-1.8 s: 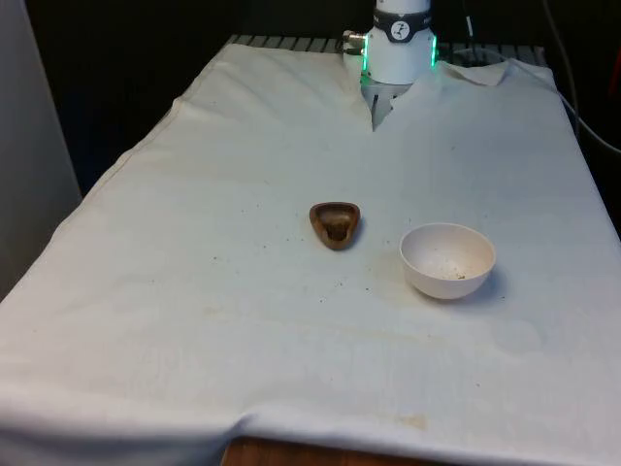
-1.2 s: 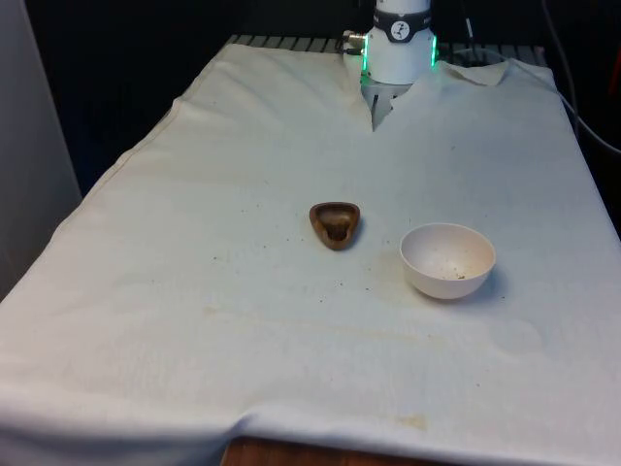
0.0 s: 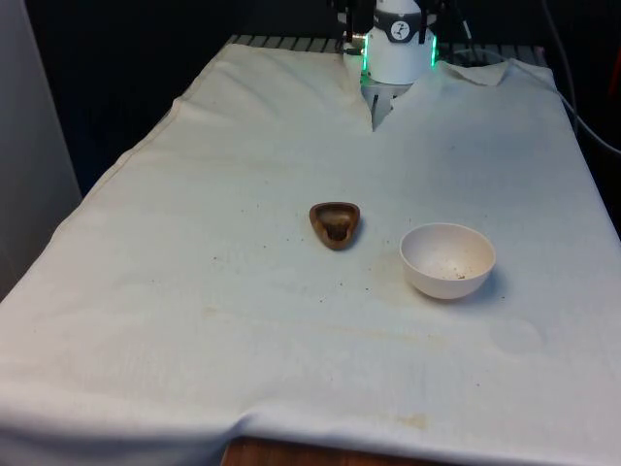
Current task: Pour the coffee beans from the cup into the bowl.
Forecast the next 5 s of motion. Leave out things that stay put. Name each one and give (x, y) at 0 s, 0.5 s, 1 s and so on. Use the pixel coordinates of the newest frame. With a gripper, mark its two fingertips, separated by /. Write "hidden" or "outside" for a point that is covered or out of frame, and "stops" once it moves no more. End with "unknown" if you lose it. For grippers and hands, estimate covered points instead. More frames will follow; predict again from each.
black two-finger gripper: (349, 42)/(421, 44) (351, 49)/(423, 52) (347, 53)/(418, 58) (337, 62)/(406, 70) (334, 80)/(400, 89) (334, 100)/(396, 113) (334, 115)/(393, 130) (330, 122)/(385, 141) (326, 129)/(377, 151) (322, 139)/(367, 163) (316, 150)/(357, 176)

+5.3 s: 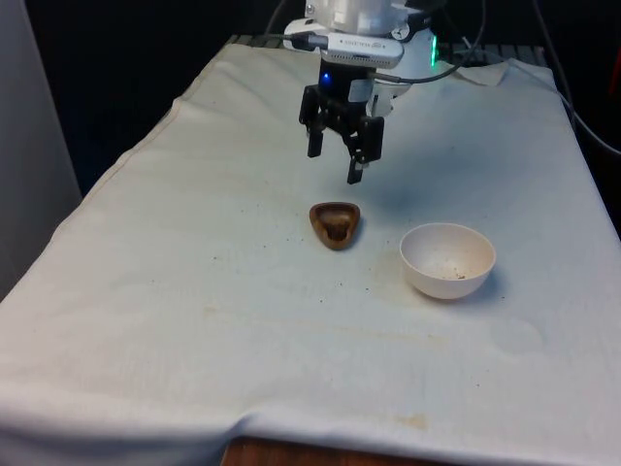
black two-finger gripper: (313, 156)/(353, 183) (304, 164)/(341, 192) (305, 168)/(337, 197) (306, 171)/(334, 201) (308, 175)/(331, 206) (311, 178)/(331, 207) (314, 180)/(331, 208) (315, 182)/(329, 210) (314, 185)/(326, 214) stops

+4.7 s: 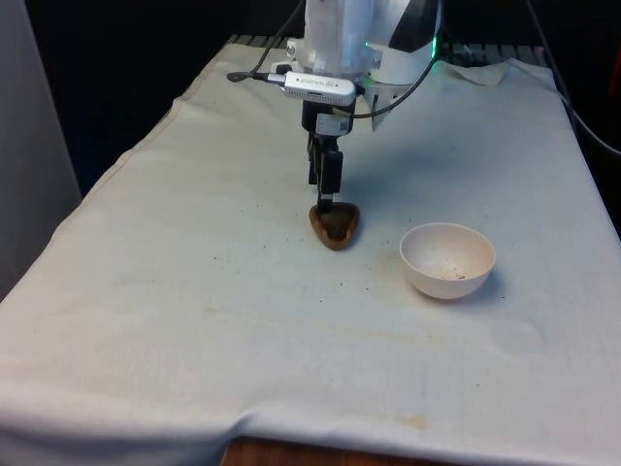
brown wooden cup: (335, 224) (332, 221) (330, 217) (328, 215) (328, 212) (327, 200) (326, 182) (325, 164) (324, 147) (325, 138) (326, 133)
dark coffee beans: (337, 231) (333, 228) (328, 224) (325, 221) (325, 219) (324, 206) (325, 189) (326, 171) (327, 154) (330, 146) (334, 140)
black two-finger gripper: (314, 184)/(324, 213) (316, 190)/(323, 212) (317, 196)/(321, 211) (318, 201)/(320, 210) (318, 199)/(320, 207) (317, 186)/(319, 194) (315, 168)/(317, 176) (312, 151)/(315, 158) (309, 134)/(313, 140) (307, 124)/(312, 131) (305, 118)/(311, 125)

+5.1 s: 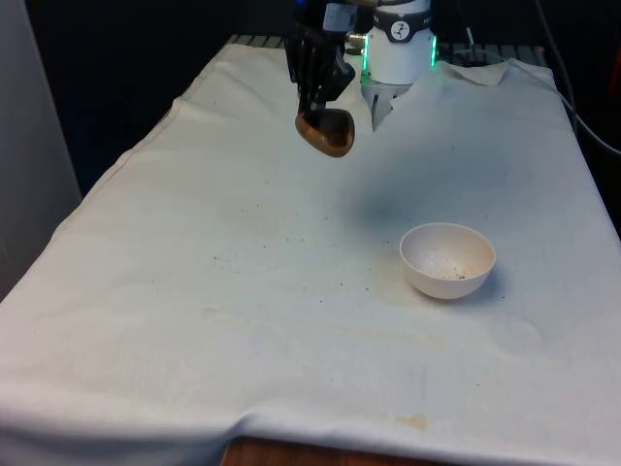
brown wooden cup: (326, 132) (330, 133) (335, 136) (345, 141) (357, 147) (369, 150) (379, 154) (390, 157) (396, 161) (393, 167) (384, 173)
dark coffee beans: (335, 140) (341, 141) (348, 144) (360, 148) (372, 153) (383, 157) (392, 159) hidden hidden hidden hidden
black two-finger gripper: (305, 117)/(311, 124) (306, 118)/(313, 125) (307, 123)/(316, 128) (313, 130)/(325, 133) (321, 139)/(336, 140) (330, 144)/(344, 146) (340, 149)/(355, 150) (349, 154)/(364, 154) (353, 160)/(369, 158) (350, 166)/(367, 162) (342, 171)/(358, 168)

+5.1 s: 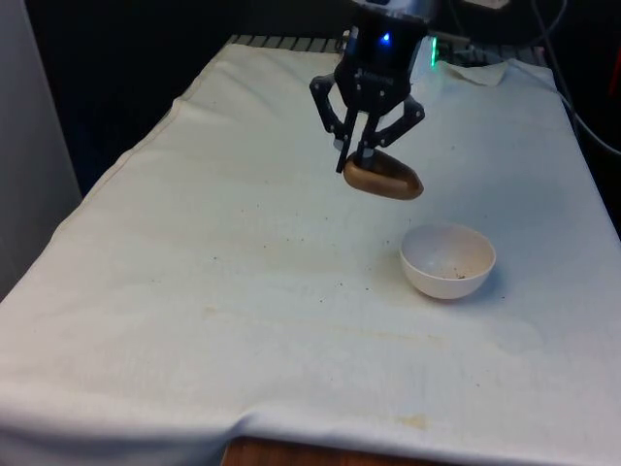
brown wooden cup: (382, 175) (372, 177) (380, 180) (389, 183) (397, 185) (403, 186) (409, 188) (414, 189) (417, 188) (422, 184) (427, 179)
black two-finger gripper: (340, 172)/(356, 169) (330, 172)/(347, 169) (340, 174)/(357, 170) (350, 176)/(367, 172) (360, 176)/(376, 173) (369, 174)/(384, 173) (378, 171)/(391, 174) (386, 170)/(398, 173) (394, 168)/(406, 171) (404, 164)/(415, 168) (413, 160)/(425, 165)

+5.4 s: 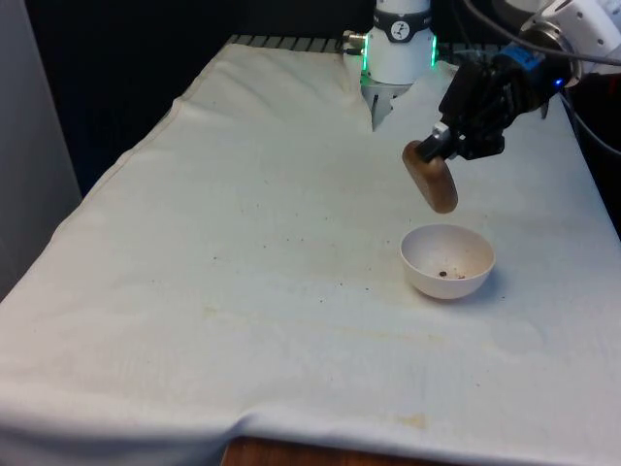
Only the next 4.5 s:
brown wooden cup: (431, 176) (436, 183) (439, 187) (443, 185) (444, 176) (447, 171) (451, 165) (455, 159) (459, 151) (463, 142)
dark coffee beans: (439, 192) (443, 199) (447, 204) (449, 217) (449, 259) (445, 270) stops
black two-finger gripper: (421, 156)/(433, 162) (428, 164)/(440, 169) (435, 169)/(447, 174) (442, 168)/(453, 172) (447, 158)/(458, 162) (453, 151)/(464, 157) (460, 144)/(471, 152) (468, 136)/(478, 148) (475, 128)/(484, 141) (482, 118)/(489, 131)

